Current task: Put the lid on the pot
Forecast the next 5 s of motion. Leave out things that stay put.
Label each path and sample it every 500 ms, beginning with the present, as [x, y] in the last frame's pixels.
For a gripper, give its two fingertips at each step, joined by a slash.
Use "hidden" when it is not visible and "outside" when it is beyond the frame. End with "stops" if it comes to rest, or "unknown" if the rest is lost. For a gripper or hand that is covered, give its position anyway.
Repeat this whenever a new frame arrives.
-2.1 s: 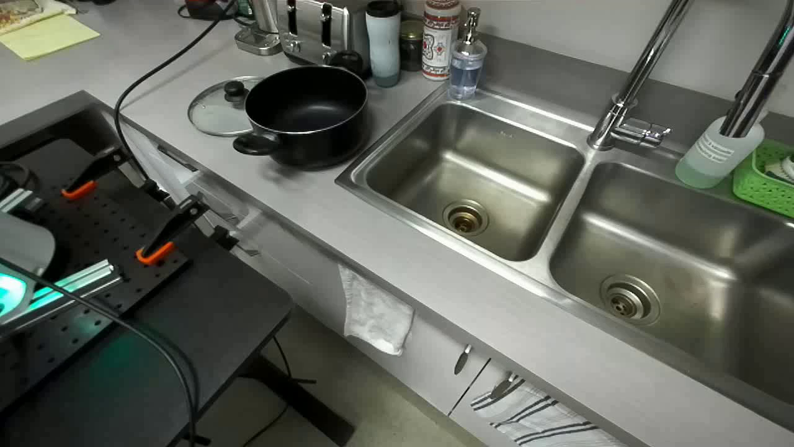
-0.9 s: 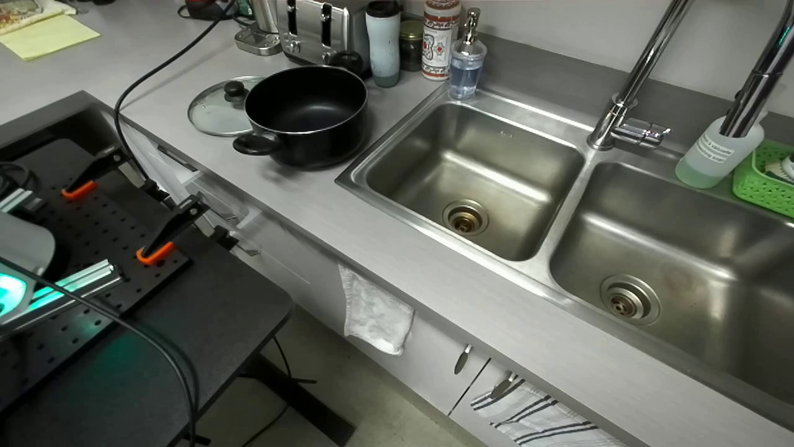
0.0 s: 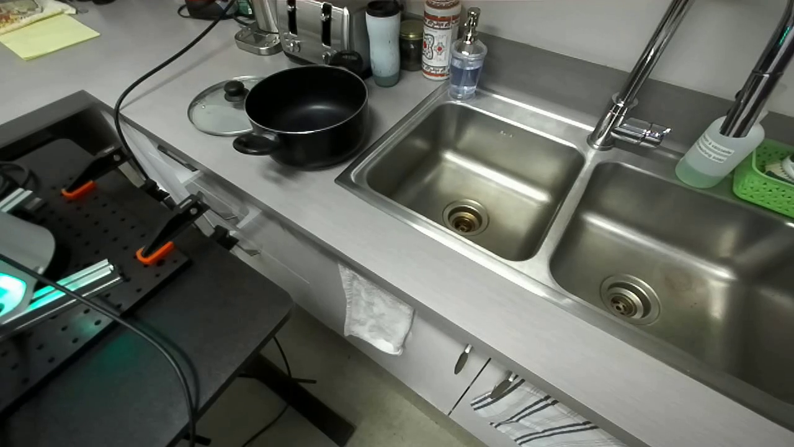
gripper: outside outside outside outside outside/[188, 6] [246, 8]/[204, 24] [253, 25]/[219, 45] [253, 44]/[220, 63] [256, 56]/[226, 74] [257, 62]/[231, 81] [257, 72]/[231, 90]

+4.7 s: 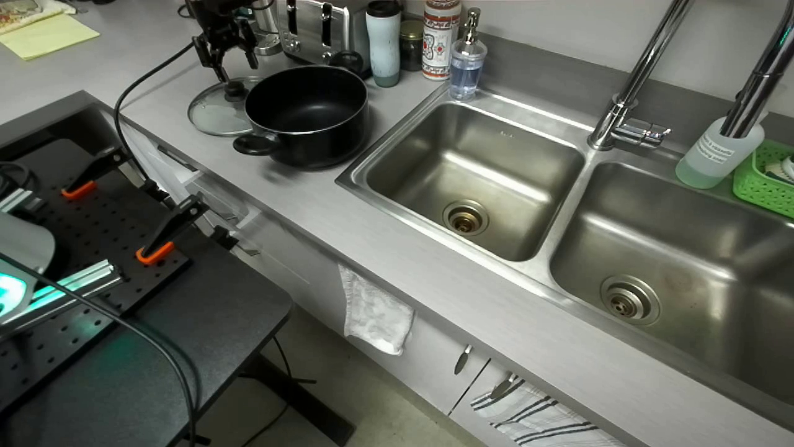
gripper: [257, 67]/[231, 86] [257, 72]/[231, 90] [251, 74]/[225, 92] [250, 77]/[224, 95] [250, 76]/[223, 94] [245, 88]/[230, 97] [237, 91]/[236, 91] [239, 90]/[232, 94] [243, 84]/[220, 96] [243, 85]/[213, 101] [245, 90]/[215, 105]

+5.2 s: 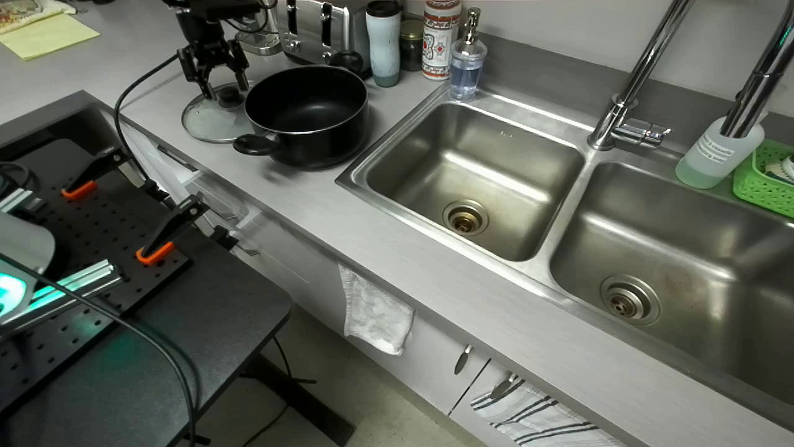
glass lid with black knob: [232, 112] [232, 112] [232, 112] [232, 111] [234, 109] [232, 108] [220, 109] [196, 88] [185, 58] [174, 27] [164, 0]
gripper: [248, 94]/[218, 109] [256, 101]/[230, 117] [255, 91]/[236, 113] [250, 91]/[232, 114] [246, 92]/[231, 112] [243, 91]/[234, 104] [227, 92]/[218, 105] [199, 70]/[191, 84] [180, 35]/[172, 51] outside/[157, 15] outside

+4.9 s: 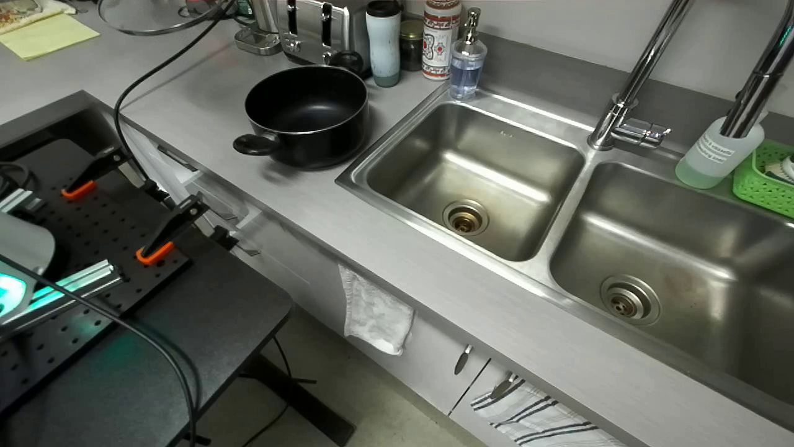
glass lid with black knob: [165, 0] [161, 0] [171, 0] [189, 0] [206, 0] [223, 1] [236, 15] [250, 29] [262, 41] [274, 53] [288, 65]
gripper: outside outside outside outside outside outside [253, 8]/outside [263, 32]/[240, 17] [279, 46]/[258, 29] [288, 61]/[268, 44] [303, 74]/[286, 57]

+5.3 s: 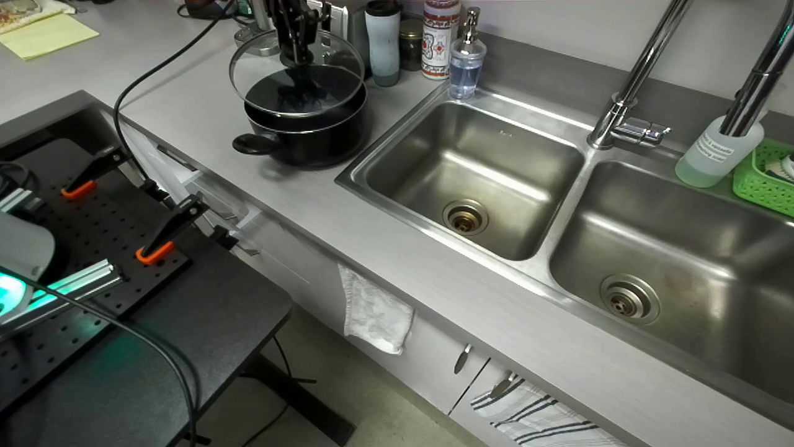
glass lid with black knob: [296, 72] [304, 82] [304, 86] [304, 89] [304, 90] [303, 91] [303, 93] [304, 96] [308, 99] stops
gripper: [311, 81]/[295, 65] [317, 89]/[302, 75] [316, 92]/[301, 78] [317, 97]/[302, 83] [317, 97]/[302, 83] [316, 99]/[301, 86] [315, 101]/[300, 88] [316, 102]/[301, 89] [320, 106]/[306, 92] [326, 103]/[303, 81] [329, 99]/[302, 75]

